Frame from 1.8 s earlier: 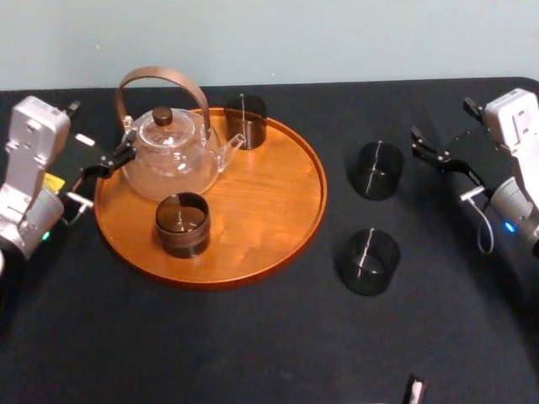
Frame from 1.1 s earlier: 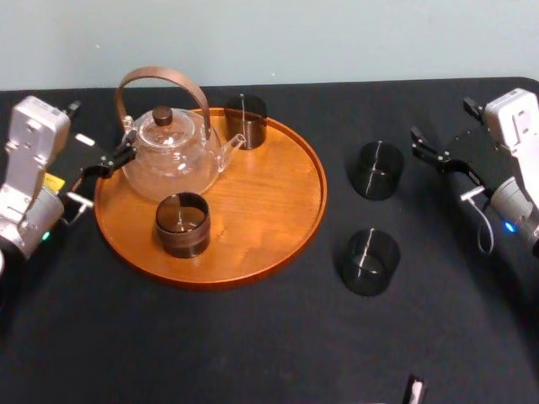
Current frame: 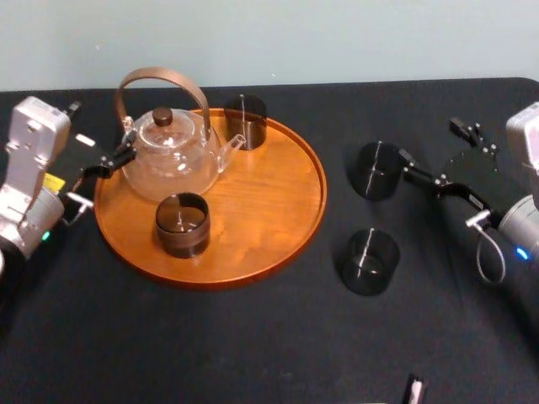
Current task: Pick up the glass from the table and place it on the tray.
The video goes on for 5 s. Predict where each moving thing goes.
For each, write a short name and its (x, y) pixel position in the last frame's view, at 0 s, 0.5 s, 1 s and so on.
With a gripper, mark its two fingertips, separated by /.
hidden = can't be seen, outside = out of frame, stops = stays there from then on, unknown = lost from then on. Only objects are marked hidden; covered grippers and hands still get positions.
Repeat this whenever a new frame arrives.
robot's right gripper: (404, 153)/(451, 125) (400, 192)/(448, 163) (380, 218)/(425, 188) (363, 230)/(407, 198) (360, 236)/(403, 203) (356, 241)/(398, 208) (353, 243)/(395, 210) (344, 252)/(384, 218) (345, 257)/(386, 225) (345, 261)/(385, 229) (348, 261)/(389, 230)

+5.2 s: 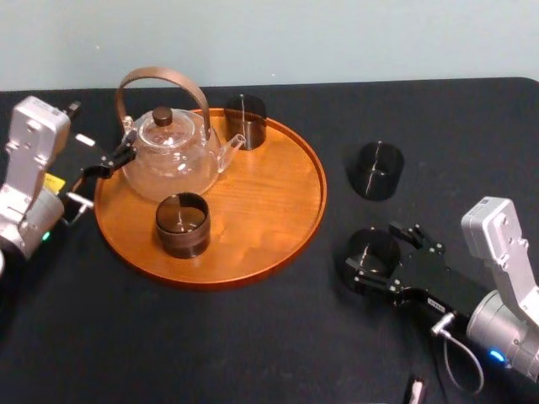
dark tinted glass cup: (371, 262) (371, 262) (371, 262) (371, 262) (371, 262) (369, 262) (369, 262) (369, 262) (369, 260) (364, 248) (360, 235)
robot's right gripper: (350, 261)/(390, 228) (349, 257)/(390, 223) (353, 258)/(395, 226) (351, 262)/(391, 230) (349, 264)/(389, 233) (346, 268)/(386, 237) (344, 267)/(383, 237) (341, 265)/(380, 235) (343, 264)/(379, 236) (343, 264)/(379, 237) (342, 248)/(377, 220)

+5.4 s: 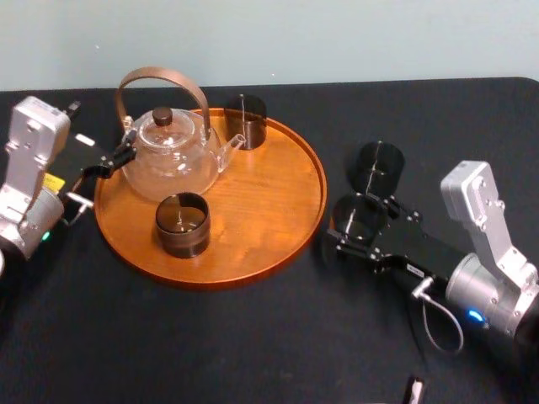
dark tinted glass cup: (356, 226) (342, 210) (325, 199) (297, 196) (270, 199) (258, 208) (255, 214) (252, 221) (251, 223) (251, 226) (251, 229)
robot's right gripper: (331, 230)/(366, 200) (317, 212)/(351, 181) (302, 204)/(335, 172) (272, 202)/(304, 170) (245, 206)/(275, 172) (234, 214)/(263, 180) (231, 221)/(260, 188) (229, 226)/(257, 193) (229, 226)/(257, 194) (228, 228)/(259, 192) (241, 241)/(272, 205)

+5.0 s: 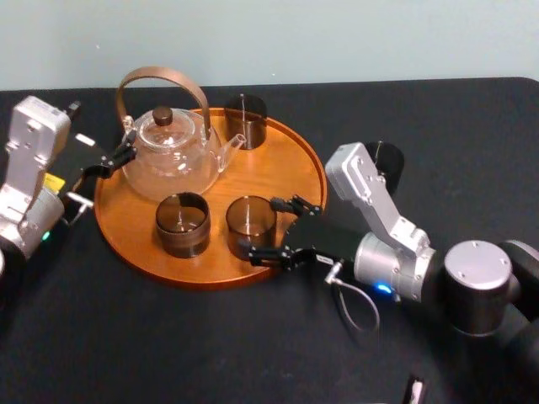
robot's right gripper: (241, 241)/(272, 205) (272, 253)/(306, 216) (327, 238)/(365, 207) (371, 228)/(413, 203) (402, 193)/(445, 172) (394, 178)/(435, 158) (379, 168)/(419, 148) (366, 162)/(404, 142) (359, 166)/(396, 145) (355, 167)/(392, 147) (351, 172)/(387, 153)

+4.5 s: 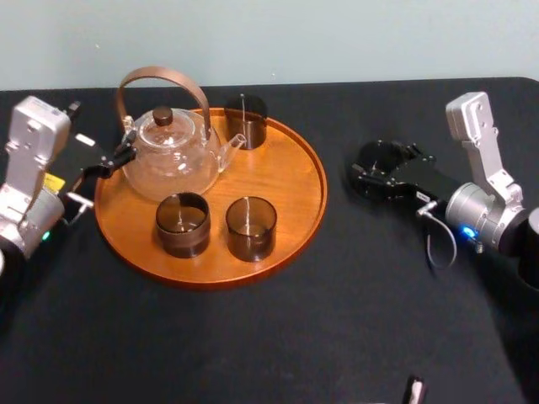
dark tinted glass cup: (377, 170) (374, 169) (374, 169) (374, 169) (361, 161) (340, 147) (306, 146) (279, 151) (272, 159) (271, 162) (270, 164)
robot's right gripper: (355, 167)/(392, 147) (351, 172)/(387, 153) (353, 170)/(386, 152) (353, 170)/(386, 152) (352, 164)/(385, 147) (322, 150)/(353, 129) (280, 145)/(308, 121) (257, 157)/(283, 132) (250, 167)/(276, 143) stops

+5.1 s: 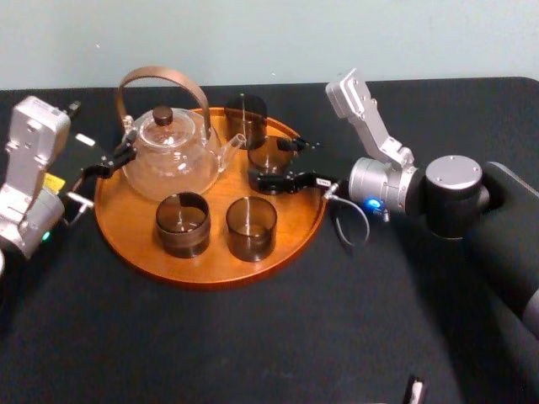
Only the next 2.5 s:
robot's right gripper: (250, 171)/(278, 144) (269, 183)/(298, 155) (294, 187)/(326, 159) (353, 162)/(392, 138) (366, 153)/(407, 131) (364, 154)/(405, 131)

